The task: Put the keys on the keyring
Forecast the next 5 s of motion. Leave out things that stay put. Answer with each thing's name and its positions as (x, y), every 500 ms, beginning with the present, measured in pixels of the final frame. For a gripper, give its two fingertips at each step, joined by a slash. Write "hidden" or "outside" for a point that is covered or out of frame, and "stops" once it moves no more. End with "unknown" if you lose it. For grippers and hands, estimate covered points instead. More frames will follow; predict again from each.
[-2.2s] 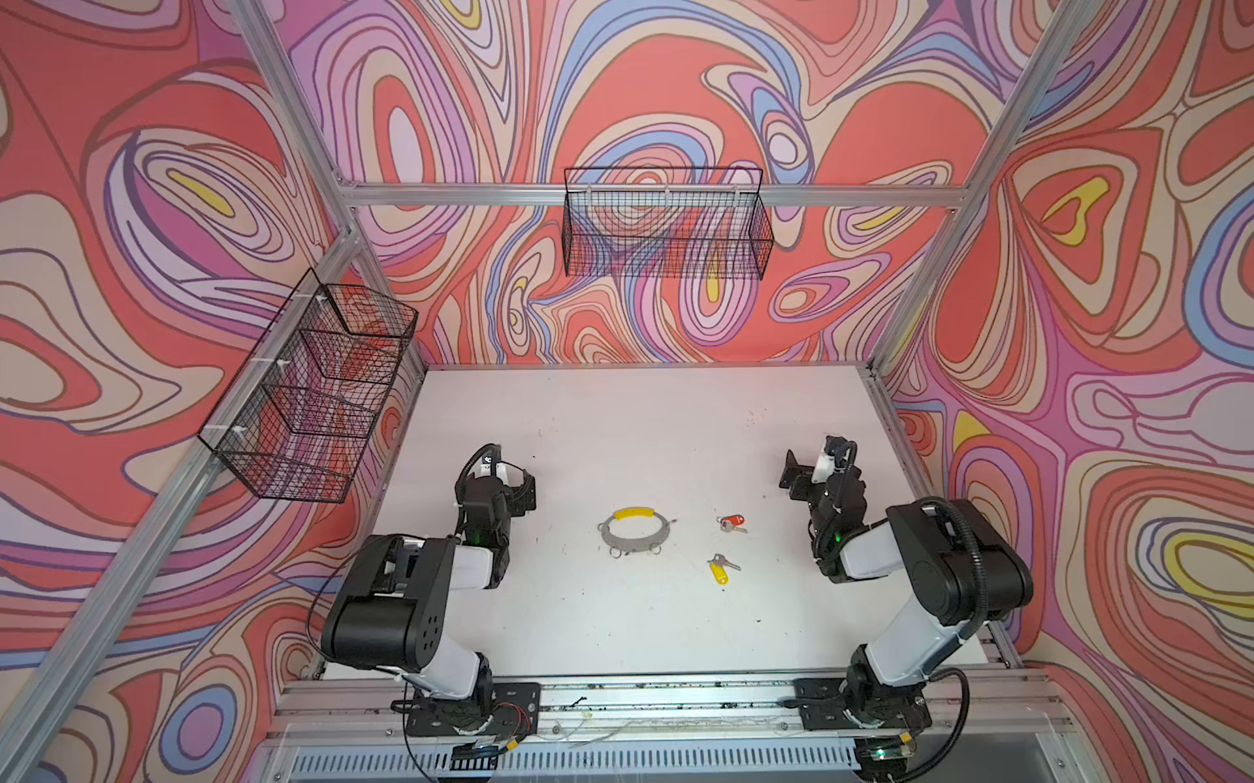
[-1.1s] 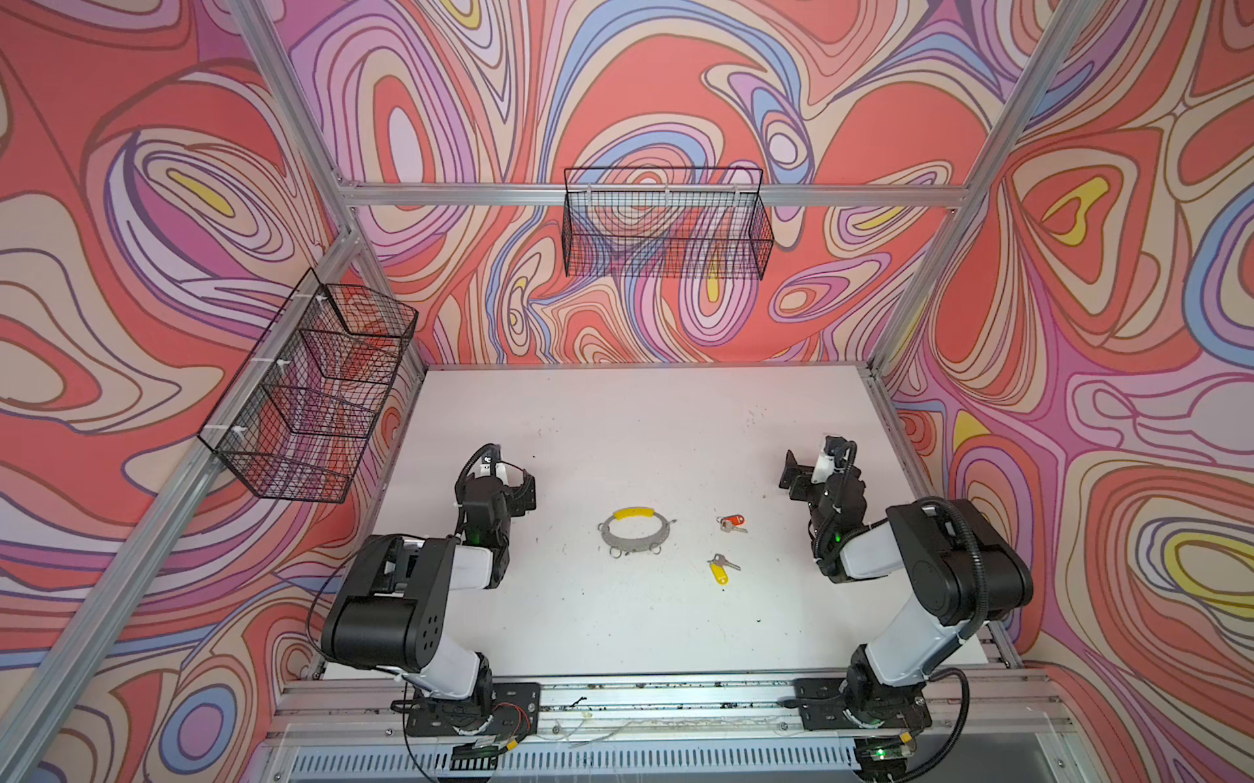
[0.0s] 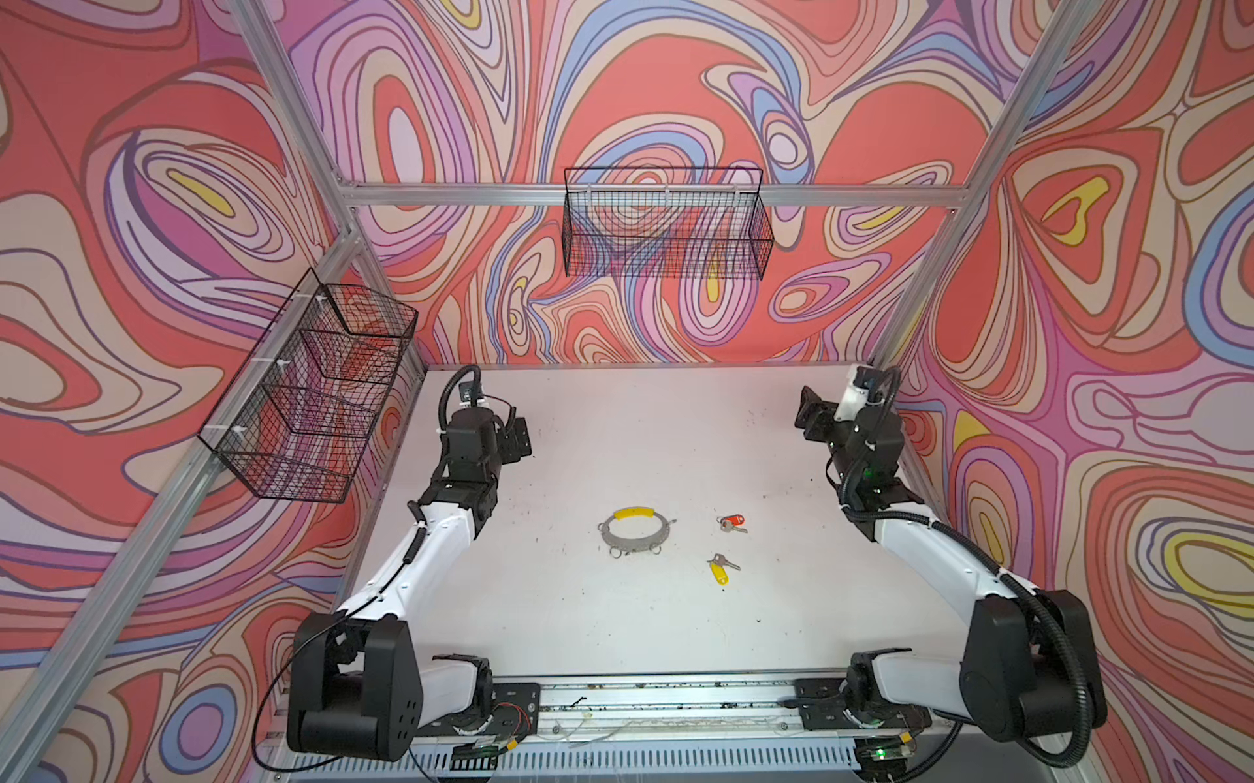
large metal keyring with yellow grip: (633, 530) (633, 530) (633, 530) (632, 530) (631, 528) (632, 515) (636, 486) (643, 467) (648, 453) (654, 412) (650, 397)
robot's left gripper: (468, 429)/(517, 422) (552, 485)/(578, 477) (587, 525)/(608, 517) (598, 528)/(616, 520) (606, 528)/(617, 520) (618, 516)/(619, 515) (622, 471)/(622, 470) (626, 461)/(626, 461) (623, 451)/(628, 450) (598, 450)/(608, 442) (629, 428)/(636, 427)
robot's right gripper: (803, 391)/(844, 397) (680, 477)/(707, 477) (654, 518)/(679, 522) (646, 521)/(670, 526) (644, 515)/(663, 522) (642, 513)/(662, 522) (649, 458)/(667, 461) (655, 459)/(657, 459) (661, 447)/(661, 447) (672, 400)/(672, 400) (662, 393)/(662, 393)

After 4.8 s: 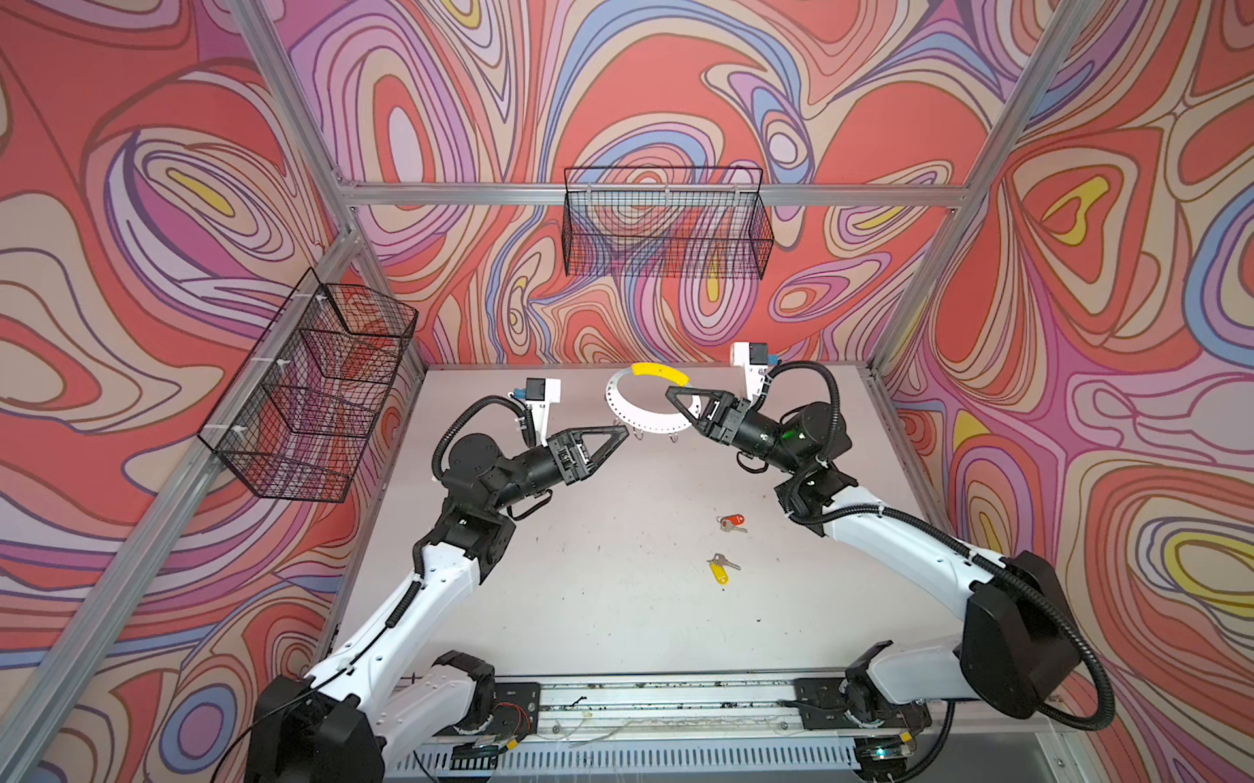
large metal keyring with yellow grip: (652, 397) (645, 395) (645, 401) (645, 401) (635, 398) (628, 403) (622, 406) (616, 406) stops
robot's left gripper: (619, 433)/(626, 433) (634, 417)/(639, 416) (637, 410)/(637, 410) (636, 410)/(637, 410) (629, 406)/(629, 406) (617, 406)/(617, 406) (615, 415)/(615, 415) (609, 414)/(609, 414) stops
robot's right gripper: (668, 391)/(668, 391) (662, 389)/(662, 389) (659, 393)/(659, 393) (659, 394)/(659, 394) (720, 385)/(726, 386) (720, 525)/(728, 525) (714, 566)/(725, 563) (706, 558)/(720, 551) (700, 564)/(713, 557) (704, 561)/(716, 551) (711, 566)/(719, 555)

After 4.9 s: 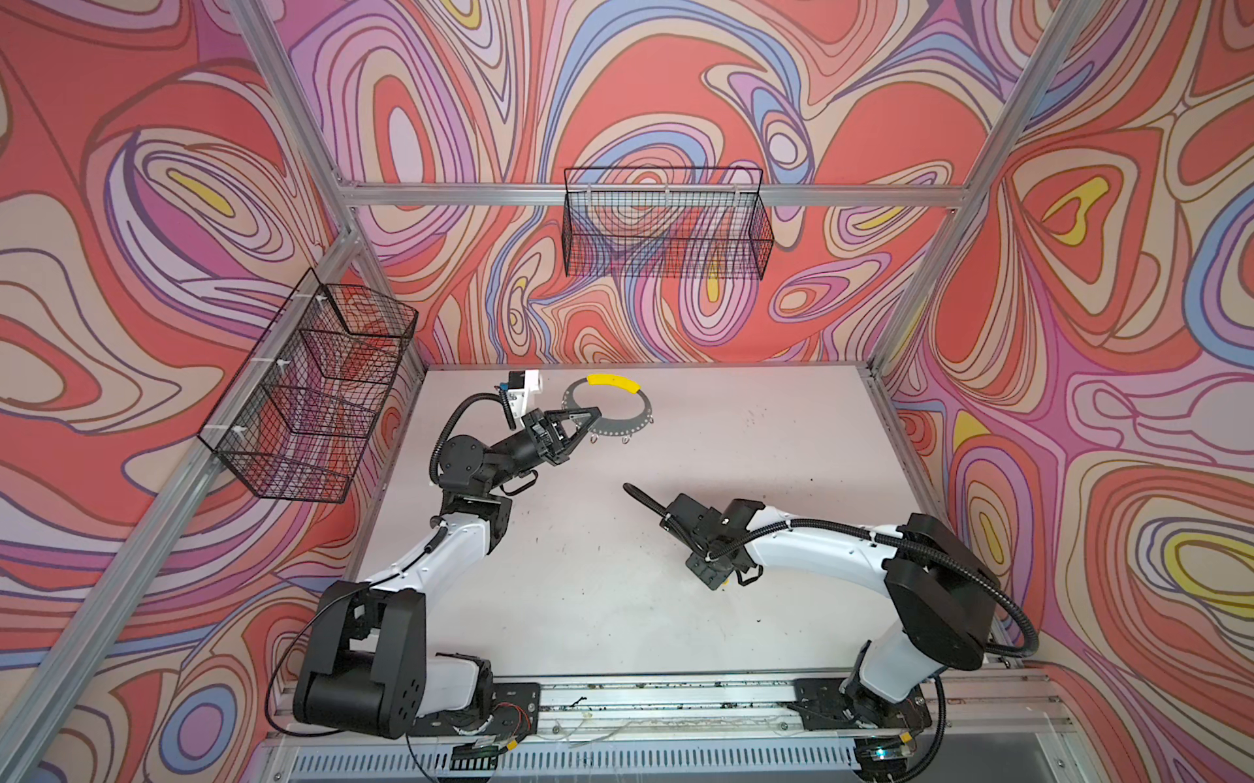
robot's right gripper: (711, 565)/(720, 554) (715, 561)/(721, 554) (715, 564)/(720, 557) (716, 564)/(723, 556) (717, 571)/(723, 563) (714, 566)/(718, 560) (714, 562)/(715, 560) (717, 559)/(718, 557) (719, 563)/(720, 561) (719, 560)/(719, 560) (711, 537)/(711, 537)

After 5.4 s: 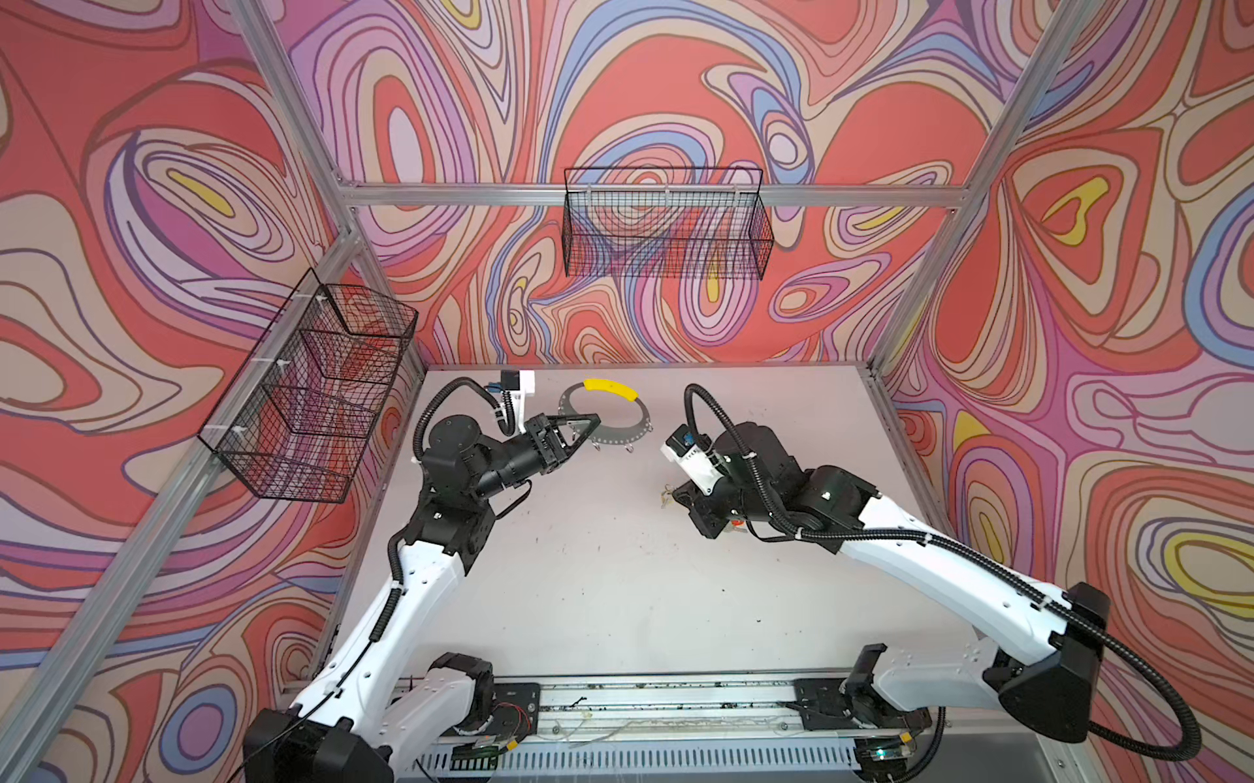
key with yellow tag: (666, 497) (647, 484) (641, 472) (643, 470) stops
robot's right gripper: (675, 497)/(675, 497) (652, 482)/(652, 482) (648, 469)/(648, 469) (651, 464)/(651, 464) (653, 465)/(653, 465) stops

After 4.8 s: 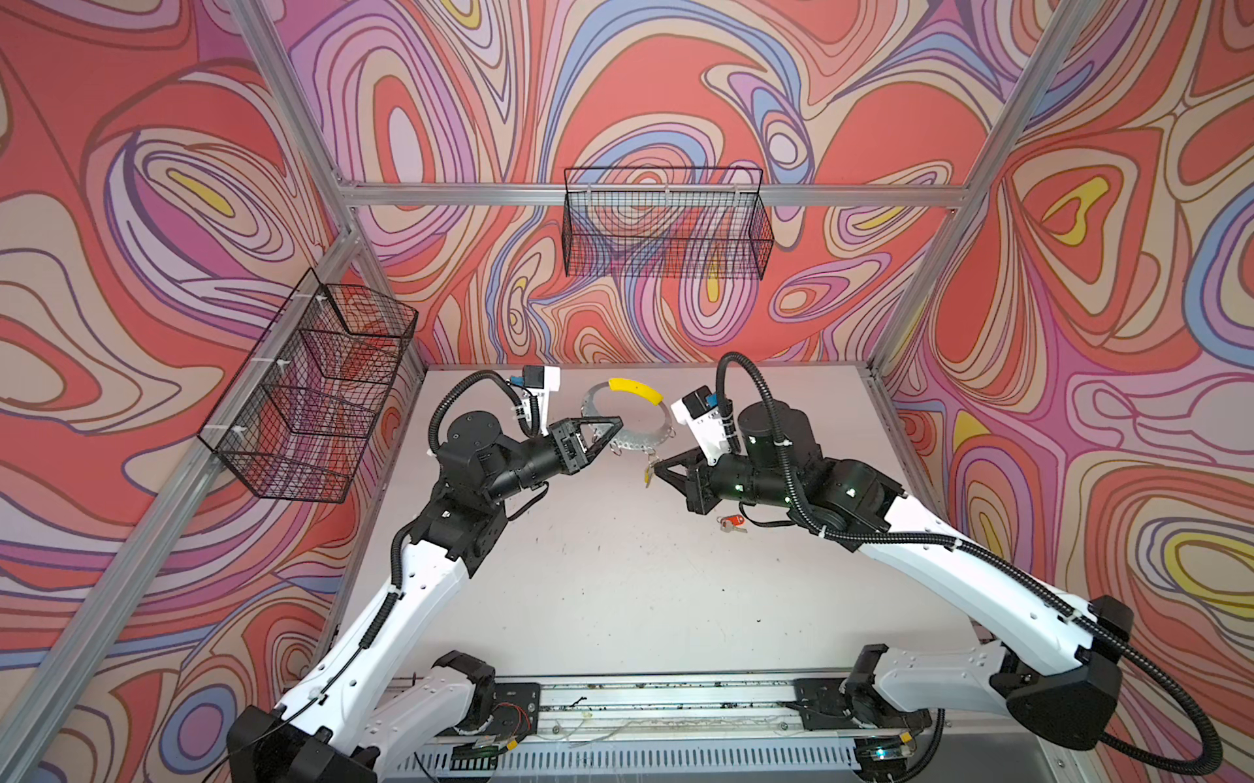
robot's right gripper: (656, 469)/(656, 469) (657, 476)/(657, 476) (650, 481)/(650, 481) (647, 467)/(647, 467) (651, 469)/(651, 469) (653, 467)/(653, 467) (658, 464)/(658, 464) (658, 472)/(658, 472) (651, 474)/(651, 474) (657, 470)/(662, 466) (662, 445)/(671, 437)

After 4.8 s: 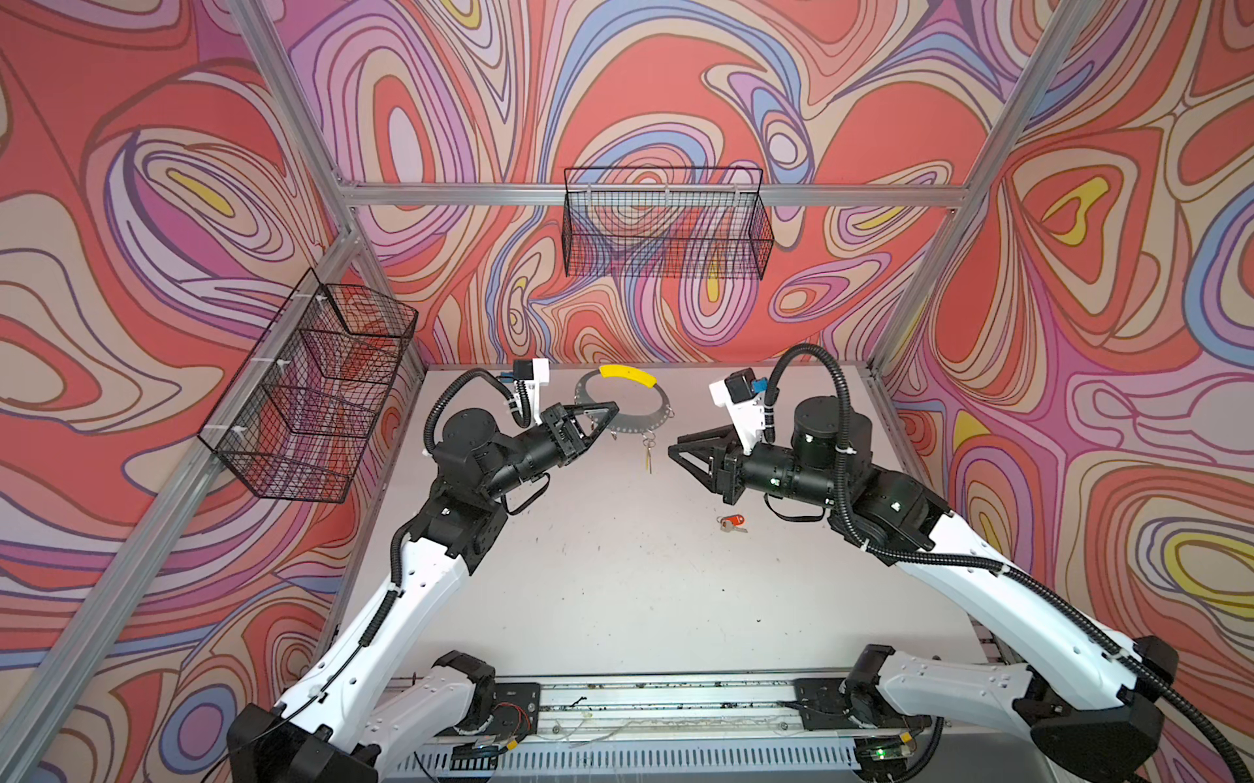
large metal keyring with yellow grip: (621, 399) (620, 399) (619, 399) (618, 399) (617, 399) (617, 402) (626, 416) (641, 422) (649, 426) (642, 432) (639, 438)
robot's left gripper: (616, 408)/(616, 408) (614, 406)/(614, 406) (613, 407)/(614, 407) (613, 407)/(613, 407) (612, 406)/(612, 406) (611, 412)/(611, 412) (613, 428)/(619, 422) (597, 460)/(604, 449) (603, 500)/(619, 499) (634, 475)/(652, 483) (645, 458)/(660, 464)
robot's right gripper: (669, 450)/(677, 443) (650, 438)/(658, 431) (645, 441)/(652, 435) (644, 438)/(650, 433) (643, 434)/(644, 432) (645, 438)/(645, 438) (652, 438)/(652, 438) (652, 446)/(652, 446) (659, 433)/(659, 433) (654, 440)/(654, 440) (651, 449)/(651, 449)

